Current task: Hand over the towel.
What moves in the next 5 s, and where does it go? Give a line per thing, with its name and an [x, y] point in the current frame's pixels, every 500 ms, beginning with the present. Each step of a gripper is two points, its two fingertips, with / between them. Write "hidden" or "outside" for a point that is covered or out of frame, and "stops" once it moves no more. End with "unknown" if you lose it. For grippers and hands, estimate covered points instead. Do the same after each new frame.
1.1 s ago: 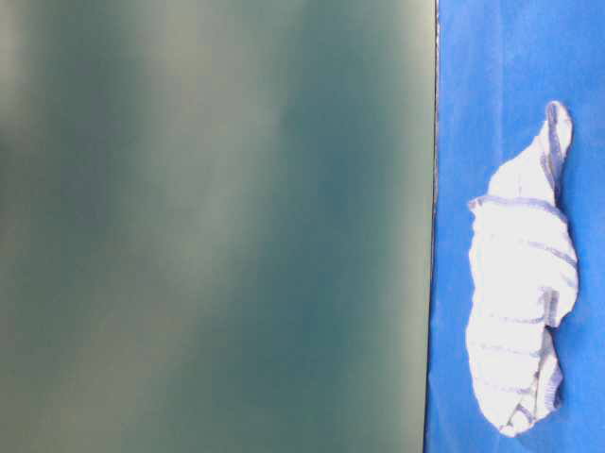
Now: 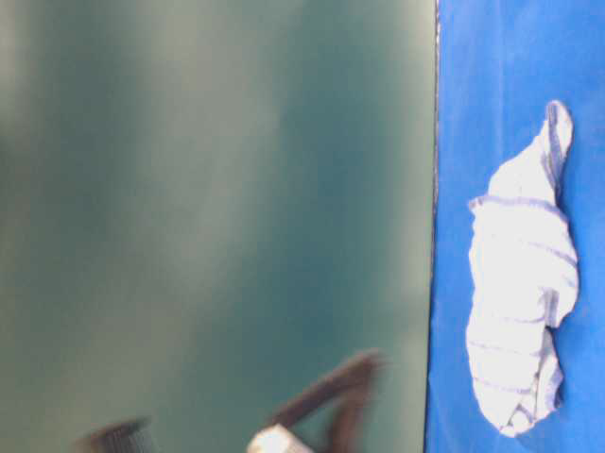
white towel with blue stripes: [521, 281] [521, 281] [481, 284] [379, 290] [294, 226] [283, 212] [287, 248] [291, 293] [293, 305] [281, 270] [326, 243]
left gripper: [378, 357]/[367, 366] [487, 361]/[478, 366] [478, 353]/[471, 356] [290, 323]/[286, 330] [193, 276]/[194, 285] [174, 266]/[177, 276] [168, 267]/[172, 278] [161, 268]/[167, 280] [157, 267]/[163, 279] [139, 265]/[156, 278] [122, 288]/[147, 296]
right gripper: outside outside outside outside outside outside outside [251, 290]/[244, 272] [252, 285]/[245, 270] [245, 248]/[240, 236] [298, 219]/[293, 211]

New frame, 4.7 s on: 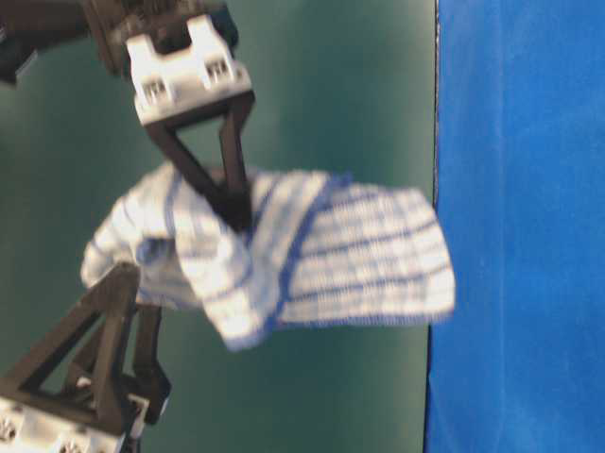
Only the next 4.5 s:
white towel with blue stripes: [274, 252] [355, 238] [436, 224] [517, 210] [545, 210] [550, 216] stops
left gripper: [130, 265]/[153, 278] [118, 301]/[143, 305] [106, 337]/[134, 332] [95, 373]/[124, 359] [95, 373]/[124, 358] [93, 375]/[122, 358] [94, 378]/[124, 359] [96, 403]/[128, 380] [96, 434]/[129, 406] outside
right gripper: [240, 229]/[237, 218] [330, 214]/[325, 206] [420, 198]/[413, 195] [510, 183]/[501, 183] [571, 183]/[560, 184] [372, 165]/[362, 155] [201, 107]/[186, 90] [133, 30]/[112, 12] [137, 20]/[120, 2] outside

